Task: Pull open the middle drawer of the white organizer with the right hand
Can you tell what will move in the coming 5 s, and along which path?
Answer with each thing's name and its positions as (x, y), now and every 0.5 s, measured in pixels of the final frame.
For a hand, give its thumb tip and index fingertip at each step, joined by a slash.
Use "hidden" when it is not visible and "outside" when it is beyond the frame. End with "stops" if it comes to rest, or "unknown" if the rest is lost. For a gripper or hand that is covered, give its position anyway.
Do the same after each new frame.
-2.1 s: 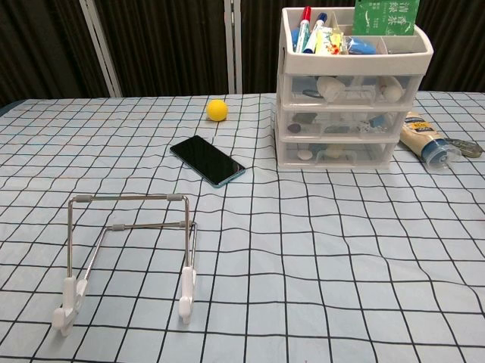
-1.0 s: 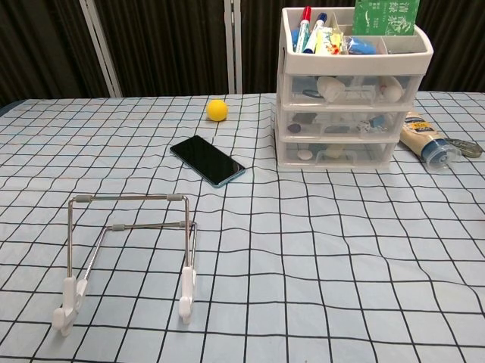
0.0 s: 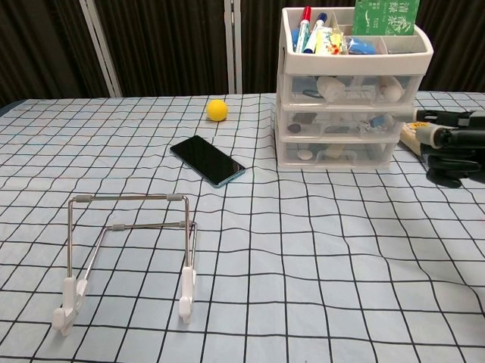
right robot hand: (418, 132)/(391, 116) (374, 141)/(357, 136) (354, 142)/(339, 135) (343, 139)/(333, 131) (334, 142)/(328, 133) (329, 141)/(322, 133) (326, 144)/(317, 135) (330, 143)/(324, 135) (337, 143)/(332, 134) (328, 138)/(322, 129) (326, 143)/(322, 135)

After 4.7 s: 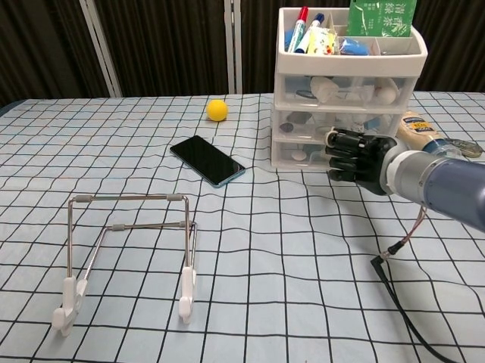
white drawer organizer: (343, 89) (340, 91) (340, 96) (341, 96) (347, 98) (350, 102) stops
clear plastic drawer: (336, 120) (334, 125) (334, 132) (339, 129) (349, 133) (355, 139) (355, 144) stops
small white bottle: (342, 119) (339, 123) (338, 130) (338, 128) (344, 131) (347, 137) (346, 141) stops
right robot hand: (327, 139)/(322, 131) (326, 146)/(321, 138) (329, 154)/(321, 146) (338, 154)/(327, 141) (355, 163)/(347, 145) (365, 172)/(356, 153) (375, 173)/(371, 150) (399, 159)/(385, 134) (413, 152)/(390, 125) (406, 156)/(382, 128) (392, 160)/(369, 135)

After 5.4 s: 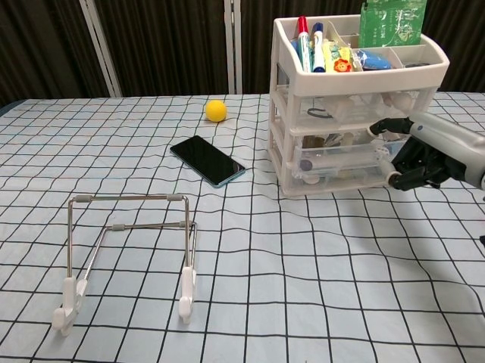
clear plastic drawer: (355, 146) (355, 153) (359, 159) (363, 165) (372, 172) (379, 178) stops
small white bottle: (346, 142) (348, 147) (353, 156) (356, 163) (362, 170) (367, 175) stops
right robot hand: (383, 162)/(359, 142) (378, 162)/(357, 155) (374, 163)/(358, 162) (380, 169)/(364, 170) (391, 178)/(376, 180) (400, 185)/(384, 188) (405, 190)/(388, 194) (399, 192)/(376, 174) (394, 174)/(378, 137) (392, 167)/(381, 134) (390, 164)/(384, 141)

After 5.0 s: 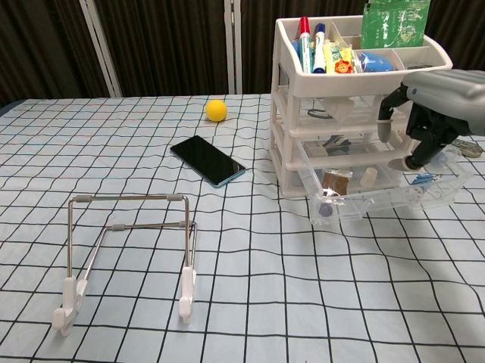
small white bottle: (368, 178) (368, 178) (368, 178) (368, 178) (368, 178) (369, 177) (368, 177) (371, 165) (404, 124) hidden hidden
right robot hand: (390, 164)/(384, 141) (386, 171)/(379, 149) (378, 175)/(372, 154) (374, 177)/(370, 159) (371, 178)/(370, 163) (373, 180)/(371, 166) (371, 180)/(369, 167) (374, 167)/(371, 154) (409, 127)/(407, 112) outside outside

